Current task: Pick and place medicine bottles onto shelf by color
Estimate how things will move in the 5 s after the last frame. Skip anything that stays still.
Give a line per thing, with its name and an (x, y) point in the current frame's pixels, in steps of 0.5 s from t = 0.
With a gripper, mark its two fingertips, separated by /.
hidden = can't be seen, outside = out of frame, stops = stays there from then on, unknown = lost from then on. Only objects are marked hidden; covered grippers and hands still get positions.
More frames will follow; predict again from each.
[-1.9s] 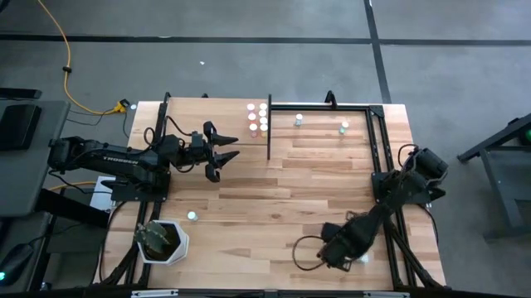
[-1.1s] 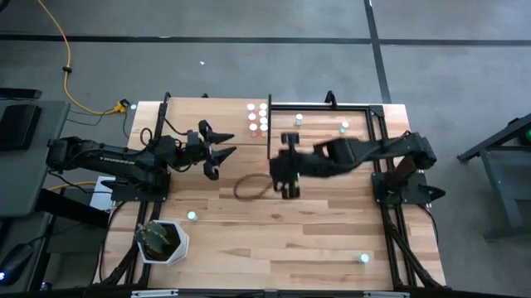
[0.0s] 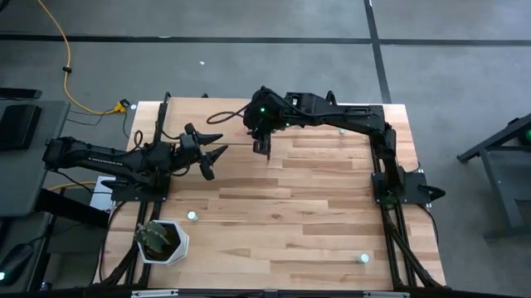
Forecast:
red bottle with white cap: hidden (237, 142) hidden hidden hidden hidden (252, 143) (251, 143) hidden hidden hidden
robot's left gripper: (223, 135)/(228, 145) (222, 129)/(229, 137) (231, 134)/(232, 134) (240, 142)/(240, 142) (249, 143)/(249, 143) (247, 137)/(247, 137) stops
robot's right gripper: (248, 133)/(248, 127) (245, 142)/(245, 135) (254, 138)/(255, 132) stops

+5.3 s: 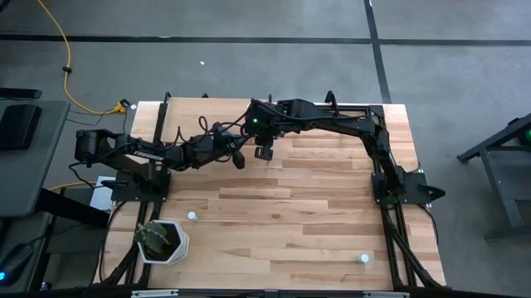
red bottle with white cap: hidden hidden hidden (261, 185) (262, 198) (262, 198) (262, 198) (262, 198) hidden hidden hidden
robot's left gripper: (250, 136)/(250, 136) (250, 137)/(250, 137) (250, 136)/(250, 136) (248, 135)/(248, 135) (246, 135)/(246, 135) (240, 141)/(240, 141) (232, 145)/(232, 145) stops
robot's right gripper: (256, 139)/(257, 134) (253, 138)/(254, 132) (251, 137)/(252, 131) (251, 135)/(253, 129) (252, 135)/(254, 129) (275, 173)/(275, 167) (289, 205)/(288, 200) (272, 200)/(269, 195) (269, 206)/(259, 198) (266, 206)/(256, 201) (266, 203)/(258, 200)

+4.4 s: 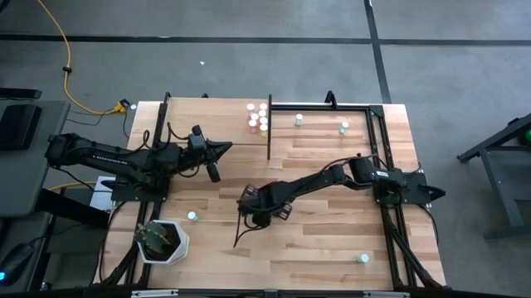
red bottle with white cap: hidden hidden hidden hidden hidden hidden (271, 164) (257, 149) (250, 136) stops
robot's right gripper: (268, 206)/(257, 200) (266, 203)/(258, 199) (265, 208)/(257, 204) (264, 207)/(257, 203) (264, 207)/(259, 204) (266, 198)/(263, 193) (269, 189)/(267, 184) (248, 148)/(250, 143) (244, 135)/(247, 131) stops

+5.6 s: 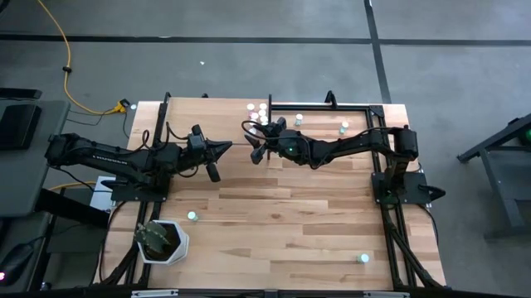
teal bottle with white cap: (299, 120) (299, 120) (299, 120) (299, 120) hidden hidden hidden hidden hidden hidden (271, 106)
robot's right gripper: (245, 135)/(253, 126) (243, 137)/(250, 127) (248, 135)/(255, 123) (295, 139)/(302, 126) (312, 123)/(321, 117) (294, 116)/(303, 111) (293, 118)/(302, 114) (295, 118)/(301, 115) (296, 118)/(300, 116) (295, 99)/(299, 96) (263, 105)/(266, 100)

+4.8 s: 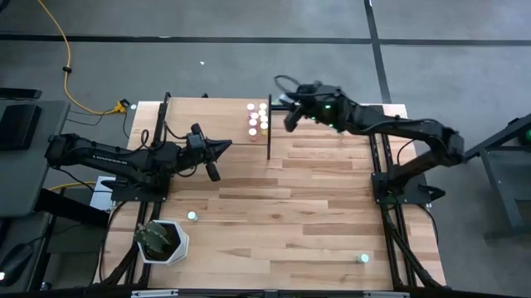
teal bottle with white cap: (286, 99) (253, 115) (241, 130) (243, 134) (245, 136) stops
robot's left gripper: (232, 141)/(232, 141) (211, 143)/(211, 143) stops
robot's right gripper: (281, 99)/(284, 95) (245, 114)/(248, 108) (238, 132)/(241, 127) (242, 137)/(244, 132) (243, 138)/(245, 132) (244, 136)/(246, 129) stops

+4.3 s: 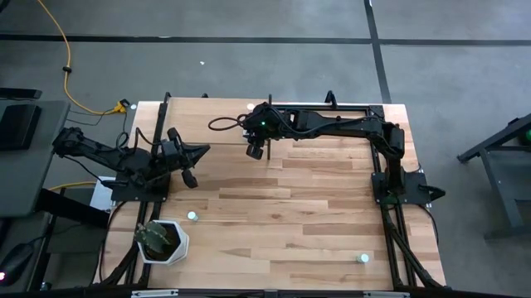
robot's right gripper: (244, 136)/(246, 129) (243, 138)/(246, 127) (242, 138)/(246, 127) (236, 135)/(239, 123) (260, 163)/(260, 162) (249, 154)/(249, 154) (249, 147)/(249, 147) (247, 146)/(247, 146) (293, 166)/(293, 166) (330, 144)/(332, 143) (341, 128)/(354, 124)

